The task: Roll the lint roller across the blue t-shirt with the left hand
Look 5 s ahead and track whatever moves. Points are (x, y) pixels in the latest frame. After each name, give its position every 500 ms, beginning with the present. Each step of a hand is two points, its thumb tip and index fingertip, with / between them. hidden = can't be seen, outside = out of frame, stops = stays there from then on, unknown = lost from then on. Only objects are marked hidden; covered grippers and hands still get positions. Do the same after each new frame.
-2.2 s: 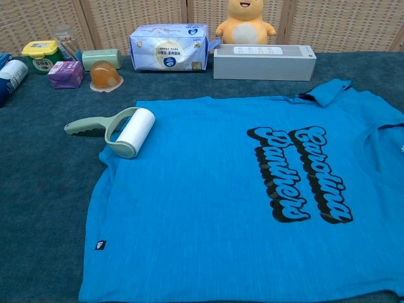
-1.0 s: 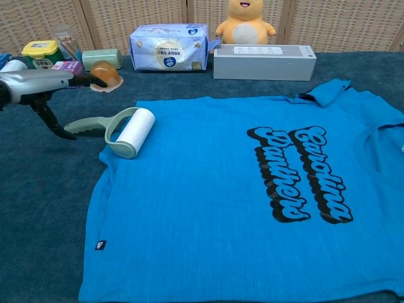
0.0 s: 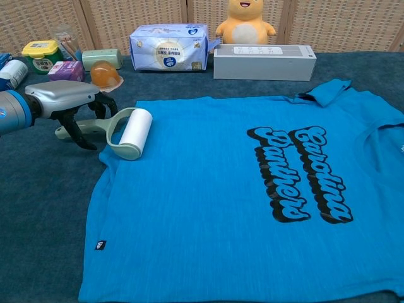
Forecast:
green lint roller: (114, 132) (112, 129) (116, 118) (116, 122) (118, 115) (106, 117) (121, 122) (137, 124) (155, 126) (174, 128) (191, 130)
left robot hand: (97, 149)/(116, 116) (104, 136)/(116, 114) (110, 124)/(117, 105) (106, 126)/(116, 107) (104, 117)/(118, 100) (92, 119)/(106, 102) (107, 124)/(120, 108) (121, 127)/(132, 112) (140, 130)/(149, 114) (158, 131)/(167, 115) (175, 134)/(183, 117)

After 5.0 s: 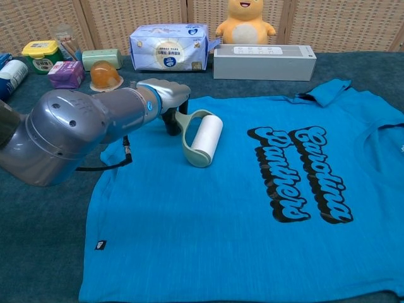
green lint roller: (191, 130) (210, 133) (221, 135) (214, 134) (191, 129) (164, 126) (139, 122) (130, 118) (126, 114) (122, 117) (114, 122)
left robot hand: (175, 134)/(183, 117) (193, 137)/(201, 120) (203, 138)/(211, 122) (196, 137)/(205, 121) (173, 134)/(182, 117) (148, 131)/(156, 114) (122, 127)/(130, 110) (115, 122)/(123, 104) (114, 115)/(128, 84) (83, 112)/(106, 49) (38, 110)/(60, 40)

